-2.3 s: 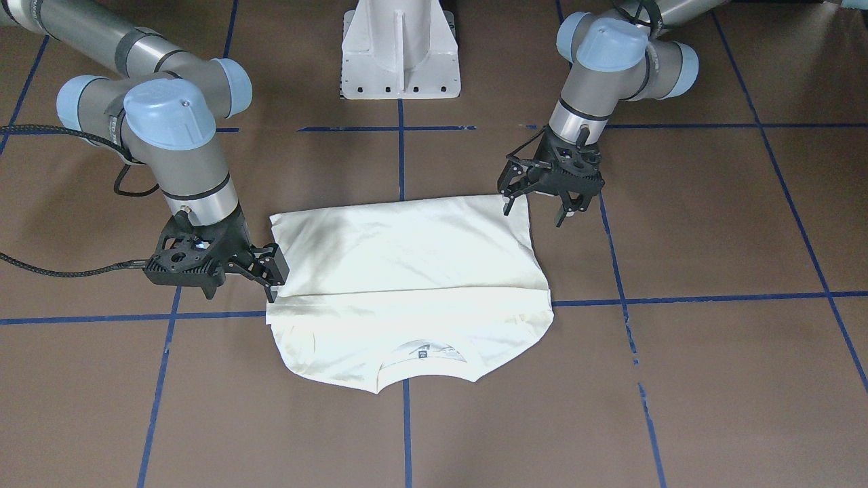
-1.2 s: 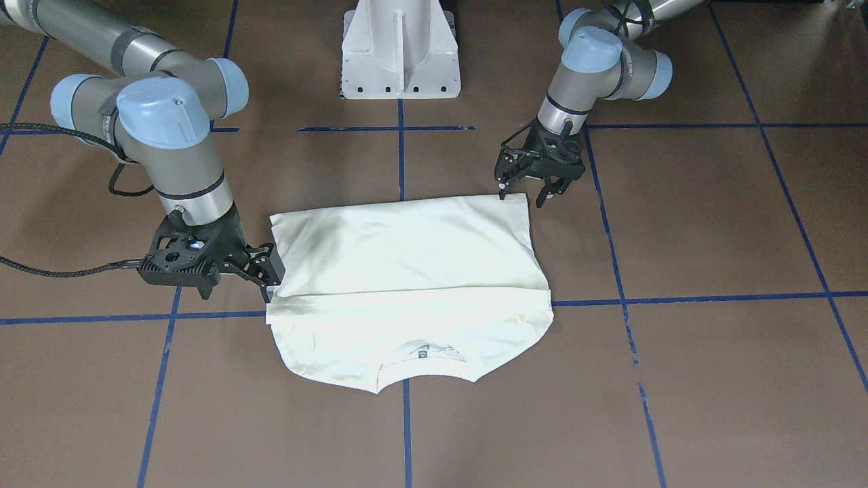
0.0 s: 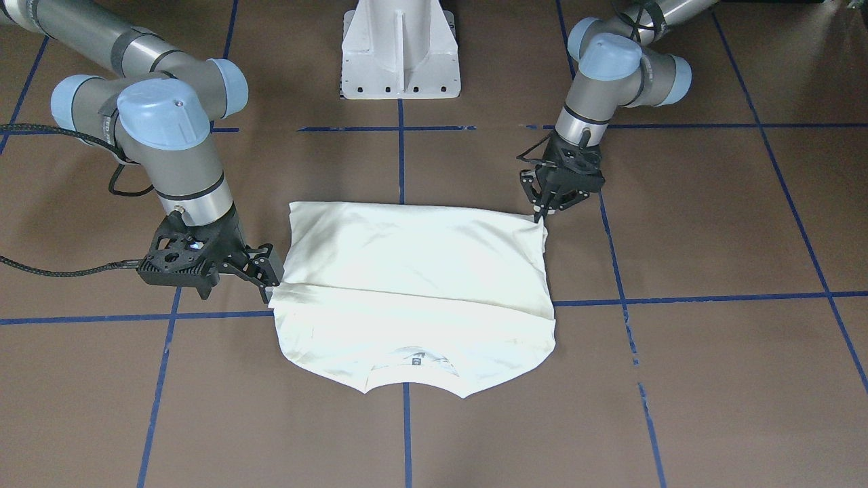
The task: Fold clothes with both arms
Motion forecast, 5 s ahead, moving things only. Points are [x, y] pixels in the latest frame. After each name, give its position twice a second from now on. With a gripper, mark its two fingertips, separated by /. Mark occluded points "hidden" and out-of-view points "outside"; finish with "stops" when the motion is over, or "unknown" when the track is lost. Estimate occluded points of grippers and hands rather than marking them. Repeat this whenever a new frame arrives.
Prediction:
white T-shirt: [415, 294] [429, 314] [444, 334] [454, 348] [454, 348] [454, 348] [454, 348] [454, 348] [454, 347] [448, 340] [427, 318]
robot's left gripper: [535, 220]/[534, 220] [600, 323]/[599, 323] [587, 418]/[586, 418] [623, 422]/[592, 416] [649, 401]/[591, 386] stops
robot's right gripper: [267, 299]/[211, 296] [268, 299]/[212, 296] [273, 294]/[217, 292] [310, 281]/[258, 275] [342, 268]/[308, 258] [350, 274]/[320, 264] [351, 278]/[324, 268] [352, 278]/[329, 270] [345, 274]/[342, 273] [344, 244]/[343, 244] [333, 206]/[327, 205]

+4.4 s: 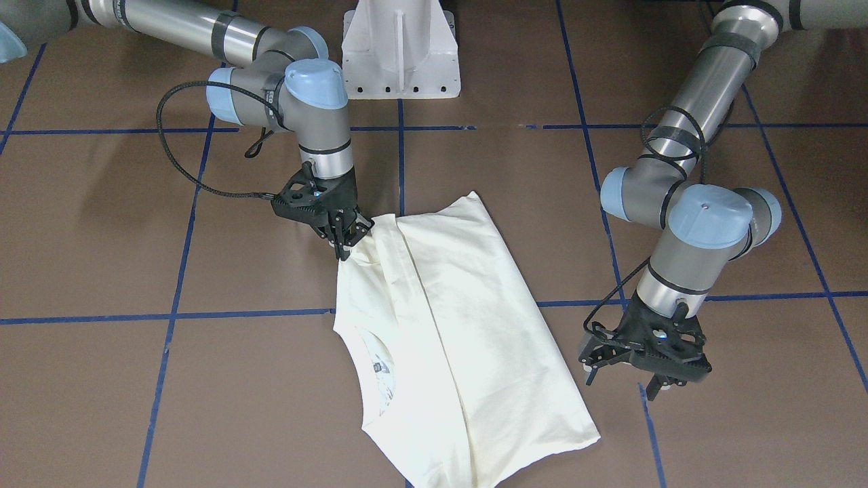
white T-shirt: [453, 346] [432, 323] [418, 309] stops
robot's right gripper: [344, 257]/[343, 257] [335, 209]/[332, 208] [345, 194]/[314, 194] [375, 179]/[328, 188] [392, 182]/[350, 194] [394, 177]/[359, 190] [395, 173]/[362, 186] [391, 177]/[365, 187] [385, 183]/[368, 189] [383, 183]/[371, 187] [390, 176]/[372, 183]

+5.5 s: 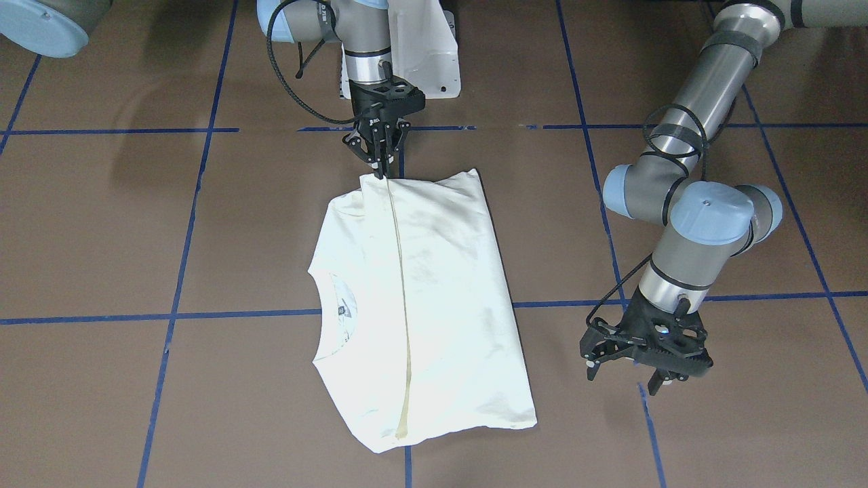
robot's left gripper: [647, 392]/[591, 377] [647, 392]/[591, 377] [645, 391]/[589, 376] [641, 389]/[585, 375] [634, 386]/[579, 371] [631, 384]/[576, 369] [629, 384]/[574, 369] [627, 382]/[573, 367] [627, 381]/[573, 366] [618, 371]/[565, 356] [558, 307]/[511, 295]
robot's right gripper: [386, 177]/[380, 179] [383, 178]/[382, 178] [372, 176]/[372, 177] [335, 177]/[335, 178] [331, 179]/[321, 181] [345, 187]/[299, 195] [366, 225]/[318, 232] [366, 237]/[319, 245] [339, 253]/[291, 262] [303, 268]/[251, 278] [309, 240]/[259, 248]

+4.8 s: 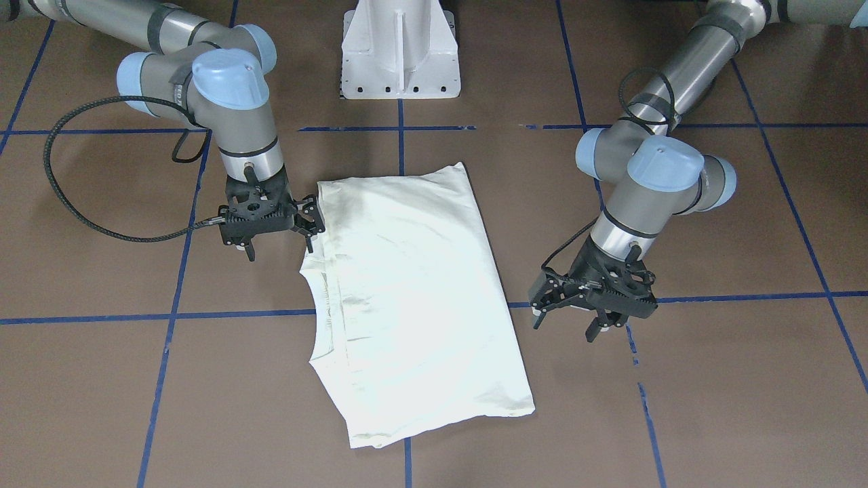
robot's left gripper: [587, 341]/[537, 328] [524, 247]/[483, 236] [485, 190]/[451, 186] [476, 185]/[451, 186] [468, 178]/[444, 179] [462, 175]/[440, 175] [451, 176]/[446, 177] [448, 175]/[446, 175] stops
robot's right gripper: [309, 251]/[256, 259] [304, 228]/[261, 233] [302, 220]/[263, 223] [299, 222]/[260, 224] [298, 223]/[258, 224] [298, 223]/[258, 225] [297, 223]/[258, 225] [318, 225]/[281, 222] [350, 215]/[314, 208] [341, 220]/[309, 211] [339, 219]/[310, 211]

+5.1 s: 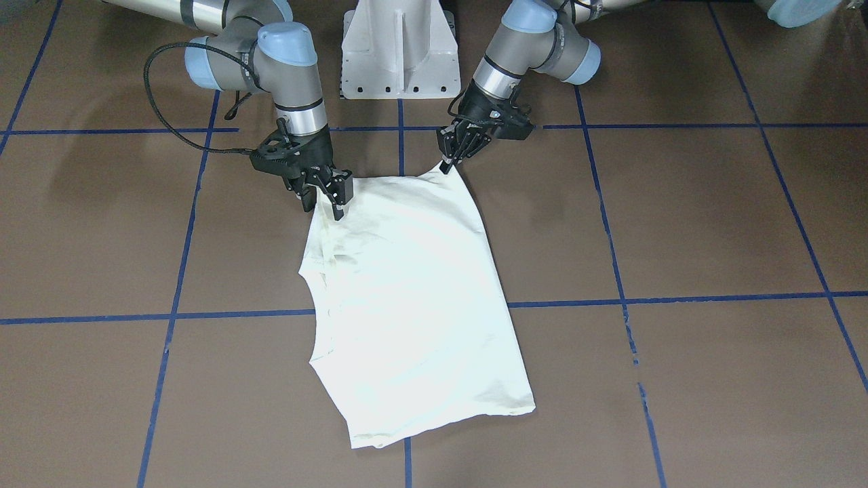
white T-shirt: [411, 306] [411, 306] [409, 280] [409, 252] [410, 227] [412, 202] [412, 216] [412, 224] stops
robot's left gripper: [444, 173]/[443, 173] [444, 173]/[443, 173] [442, 166]/[440, 166] [439, 100]/[438, 100] [452, 43]/[450, 43] [451, 101]/[449, 101] [463, 175]/[461, 175] [468, 202]/[466, 202] [471, 209]/[469, 209] [493, 213]/[462, 213] [519, 220]/[469, 216]
robot's right gripper: [339, 219]/[311, 211] [331, 218]/[324, 216] [329, 211]/[328, 211] [330, 141]/[328, 141] [322, 84]/[321, 84] [336, 149]/[335, 148] [342, 218]/[341, 218] [346, 238]/[345, 237] [348, 245]/[337, 241] [357, 244]/[325, 236] [385, 212]/[338, 207]

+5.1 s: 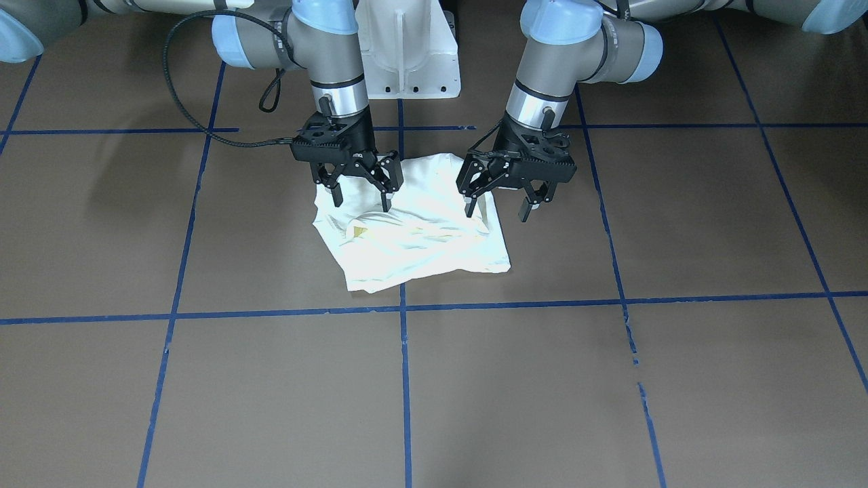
robot's left gripper: [519, 221]/[469, 216] [519, 220]/[470, 215] [519, 221]/[470, 216] [519, 221]/[470, 216] [515, 220]/[467, 215] [493, 200]/[449, 185] [466, 181]/[429, 153] [466, 193]/[431, 162] [460, 207]/[426, 177] [453, 208]/[420, 177] [454, 200]/[423, 168]
robot's right gripper: [386, 211]/[340, 206] [382, 229]/[348, 225] [371, 242]/[357, 241] [353, 272]/[351, 271] [351, 293]/[334, 290] [348, 292]/[295, 287] [340, 291]/[286, 287] [338, 289]/[284, 285] [334, 289]/[280, 285] [329, 286]/[275, 282] [326, 286]/[273, 282]

